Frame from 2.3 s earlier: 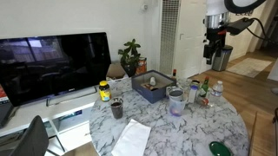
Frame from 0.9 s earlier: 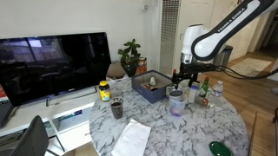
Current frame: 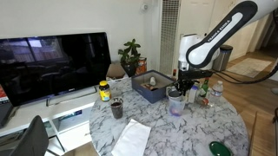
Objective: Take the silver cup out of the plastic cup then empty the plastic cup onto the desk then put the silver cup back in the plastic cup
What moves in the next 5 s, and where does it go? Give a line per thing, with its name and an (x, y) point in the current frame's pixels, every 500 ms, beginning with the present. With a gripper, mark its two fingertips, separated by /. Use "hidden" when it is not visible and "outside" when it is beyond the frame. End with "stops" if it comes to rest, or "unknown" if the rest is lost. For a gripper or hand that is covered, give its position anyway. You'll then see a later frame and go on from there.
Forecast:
silver cup with blue stripes: (175, 99) (174, 95) (173, 85) (173, 94) (167, 111) (160, 125) (155, 127) stops
gripper: (184, 96)/(181, 96) (181, 92)/(181, 93) (181, 81)/(180, 81) (181, 86)/(180, 86) (175, 108)/(174, 108) (167, 120)/(166, 120) (162, 122)/(162, 123) (160, 111)/(155, 114) (175, 86)/(165, 88) (190, 85)/(179, 87) (188, 92)/(176, 95)

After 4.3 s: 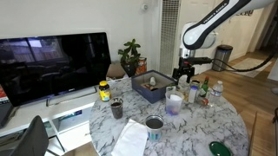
clear plastic cup with blue base: (174, 103) (174, 103) (174, 103) (174, 103) (179, 96) (184, 89) (187, 84) hidden hidden hidden hidden
red wrapped candy: (172, 110) (172, 110) (172, 110) (172, 110) (179, 104) (186, 97) (191, 91) hidden hidden hidden hidden
red wrapped candy: (174, 112) (174, 112) (174, 112) (174, 112) (181, 105) (188, 98) (194, 92) hidden hidden hidden hidden
gripper: (188, 83)/(177, 85) (189, 90)/(178, 93) (185, 94)/(173, 96) (184, 96)/(177, 97) (181, 99)/(181, 99) (191, 88)/(190, 88) (193, 72)/(193, 72) (193, 70)/(192, 71) (196, 57)/(195, 58) (195, 46)/(195, 47) (193, 33)/(192, 34)

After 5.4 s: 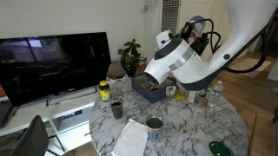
clear plastic cup with blue base: (195, 27) (196, 28) hidden (176, 60) (175, 69) (175, 80) (174, 83) (168, 95) (172, 102) (175, 109) (176, 111)
red wrapped candy: (194, 29) (171, 89) (164, 109) stops
gripper: (193, 24)/(192, 25) (195, 22)/(194, 22) (191, 34)/(191, 35) (186, 45)/(185, 46) (180, 59)/(180, 60) (179, 72)/(179, 73) (177, 74)/(177, 75) (172, 88)/(172, 89) (177, 98)/(177, 98) (178, 102)/(178, 102) (178, 96)/(175, 101)

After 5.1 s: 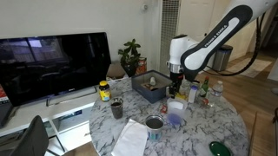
silver cup with blue stripes: (155, 127) (155, 127) (155, 127) (155, 127) (155, 127) (155, 127) (155, 128) (155, 124) (154, 108) (165, 88) (180, 88)
gripper: (177, 93)/(173, 98) (170, 87)/(165, 95) (167, 89)/(163, 98) (165, 97)/(162, 107) (161, 107)/(161, 117) (160, 108)/(159, 118) (159, 115)/(159, 119) (158, 116)/(157, 116) (155, 96)/(154, 97) (171, 77)/(171, 78) (186, 79)/(185, 79)

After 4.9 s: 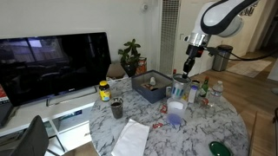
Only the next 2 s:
silver cup with blue stripes: (180, 87) (182, 93) (181, 100) (177, 108) (177, 108)
gripper: (185, 78)/(184, 78) (187, 85)/(186, 85) (185, 91)/(185, 91) (183, 92)/(181, 94) (182, 83)/(176, 87)

